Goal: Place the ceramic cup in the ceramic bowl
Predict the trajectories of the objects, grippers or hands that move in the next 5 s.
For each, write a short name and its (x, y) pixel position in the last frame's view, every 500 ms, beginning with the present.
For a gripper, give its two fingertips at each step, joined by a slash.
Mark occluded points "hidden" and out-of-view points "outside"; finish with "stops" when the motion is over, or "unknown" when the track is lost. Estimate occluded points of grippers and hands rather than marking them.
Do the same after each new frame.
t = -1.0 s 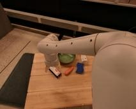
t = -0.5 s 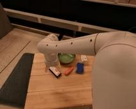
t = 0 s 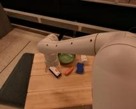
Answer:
robot's right gripper: (47, 72)/(61, 70) (47, 72)/(61, 70) (47, 72)/(61, 70) (47, 72)/(61, 70) (47, 71)/(61, 70) (53, 65)/(65, 63) (58, 57)/(69, 55) (58, 51)/(68, 49) (54, 50)/(64, 48) (53, 52)/(63, 50) (55, 53)/(64, 51)

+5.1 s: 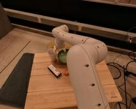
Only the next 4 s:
whitish cup: (52, 55) (52, 55) (52, 55) (51, 54) (54, 51) (63, 52) (66, 53) (67, 52) (65, 52)
robot's right gripper: (55, 53)/(64, 51) (54, 54)/(63, 52) (55, 53)/(60, 52) (54, 53)/(55, 53) (58, 49)/(59, 49) (68, 51)/(68, 51) (70, 52)/(71, 52) (70, 52)/(73, 53) (65, 50)/(74, 54)

